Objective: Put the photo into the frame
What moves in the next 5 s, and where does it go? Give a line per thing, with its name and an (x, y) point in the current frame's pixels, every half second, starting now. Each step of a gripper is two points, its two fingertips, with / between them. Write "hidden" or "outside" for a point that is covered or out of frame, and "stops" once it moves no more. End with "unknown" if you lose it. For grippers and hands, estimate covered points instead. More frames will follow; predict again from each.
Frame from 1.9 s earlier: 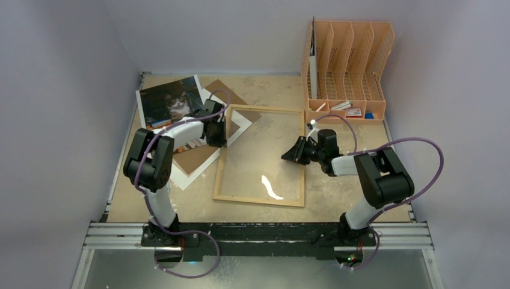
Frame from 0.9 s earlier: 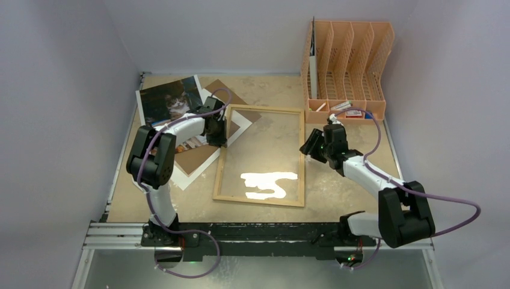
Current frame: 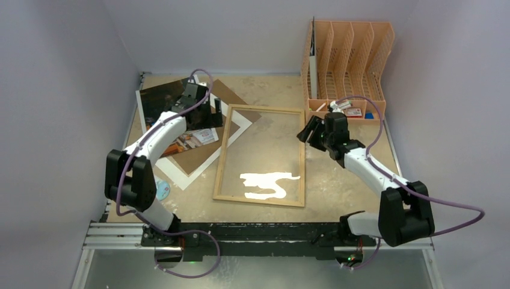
robot's left gripper: (200, 127)/(221, 125) (193, 116)/(210, 109) (196, 128)/(209, 122) (188, 155)/(200, 150) (192, 159)/(203, 154) (189, 163)/(202, 157) (176, 170)/(188, 163) (172, 170)/(177, 167) stops
robot's right gripper: (298, 135)/(309, 140) (276, 120)/(285, 122) (234, 129)/(239, 129) (203, 140)/(209, 141) (207, 130)/(214, 131) (213, 132)/(219, 132) (198, 151)/(205, 152) (192, 170)/(201, 173) (198, 161)/(208, 166) (198, 159)/(207, 166) (194, 161)/(202, 165)

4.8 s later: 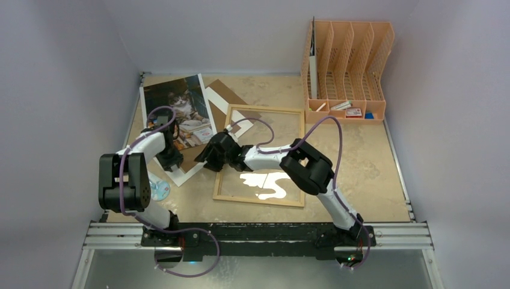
robot's left gripper: (171, 170)/(178, 166) (167, 166)/(176, 161) (163, 151)/(169, 148) (158, 150)/(164, 147) (158, 150)/(163, 148) stops
robot's right gripper: (196, 160)/(203, 165) (195, 162)/(203, 167) (185, 176)/(194, 183) (181, 172)/(189, 180) (180, 171)/(187, 177) (180, 172)/(186, 175) (176, 168)/(183, 170) (180, 170)/(185, 173) (187, 166)/(188, 167) (185, 158)/(189, 162) (189, 161)/(189, 161)

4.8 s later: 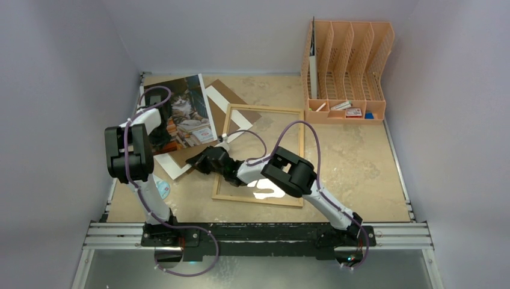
cat photo print: (177, 114) (175, 117) (164, 121) (158, 123) (150, 126) (149, 130) (149, 133) stops
white mat border: (193, 130) (190, 132) (181, 132) (175, 130) (168, 128) (174, 122) (214, 105) (235, 107) (252, 148) (258, 155) (265, 150)
robot's left gripper: (156, 150)/(161, 148) (143, 130)/(154, 125) (135, 116)/(154, 106) (128, 98)/(148, 87) (130, 93)/(150, 80) (131, 91)/(151, 77) (136, 89)/(156, 75) (150, 97)/(168, 84) (157, 108)/(175, 97) (168, 124)/(184, 113) (179, 132)/(196, 123)
robot's right gripper: (188, 160)/(188, 160) (186, 160)/(186, 160) (180, 154)/(180, 154) (176, 150)/(176, 150) (167, 145)/(167, 145) (161, 133)/(161, 133) (199, 121)/(199, 121) (233, 106)/(233, 106) (273, 167)/(273, 167) (284, 179)/(284, 179) (294, 174)/(294, 174)

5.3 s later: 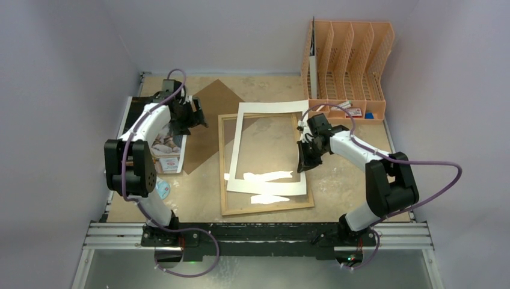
white mat border: (269, 147) (269, 151) (266, 148) (261, 144) (261, 142) (261, 140) (263, 151) (266, 158) (265, 160) stops
robot's left gripper: (191, 132)/(207, 125) (206, 138)/(221, 131) (209, 134)/(222, 129) (209, 134)/(222, 129) (209, 134)/(223, 129) (209, 135)/(222, 129) (207, 129)/(221, 123) (207, 129)/(221, 123) (207, 132)/(221, 126) stops
robot's right gripper: (298, 171)/(298, 171) (295, 175)/(295, 175) (289, 163)/(298, 163) (283, 143)/(293, 145) (288, 143)/(291, 144) (287, 148)/(287, 148) (293, 161)/(293, 161) (297, 165)/(297, 165) (296, 171)/(296, 171) (291, 173)/(291, 173) (287, 171)/(298, 173)

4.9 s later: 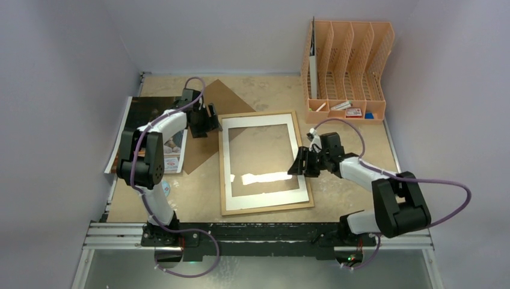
robot's left gripper: (208, 135)/(222, 129) (207, 135)/(221, 129) (209, 144)/(222, 139) (220, 143)/(229, 138) (223, 142)/(233, 136) (212, 139)/(225, 134) (173, 120)/(183, 115) (162, 133)/(173, 127) (144, 123)/(157, 116) (148, 125)/(161, 117) (156, 124)/(170, 116)
robot's right gripper: (288, 172)/(296, 174) (297, 161)/(311, 164) (296, 148)/(305, 150) (290, 157)/(295, 158) (292, 158)/(298, 159) (285, 134)/(293, 135) (224, 138)/(230, 141) (178, 160)/(185, 163) (177, 168)/(184, 170) (175, 168)/(179, 170) (180, 164)/(180, 164)

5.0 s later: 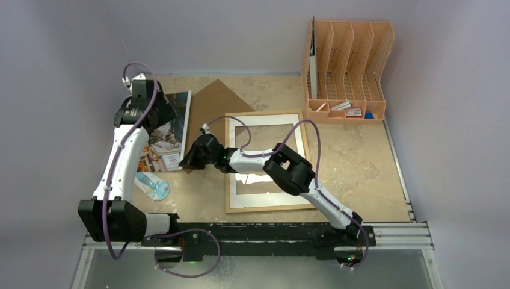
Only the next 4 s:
cat photo print: (150, 133) (180, 124) (216, 148) (225, 155) (226, 155) (225, 155) (219, 156) stops
robot's left gripper: (156, 123)/(171, 115) (165, 98)/(183, 89) (194, 120)/(209, 114) (187, 157)/(203, 153) (183, 159)/(198, 155) stops
robot's right gripper: (180, 164)/(180, 164) (185, 135)/(185, 135) (246, 170)/(246, 170) (260, 178)/(267, 178) (252, 151)/(265, 152) (250, 156)/(261, 157) (242, 155)/(250, 156) (239, 158)/(244, 159) (242, 158)/(242, 158)

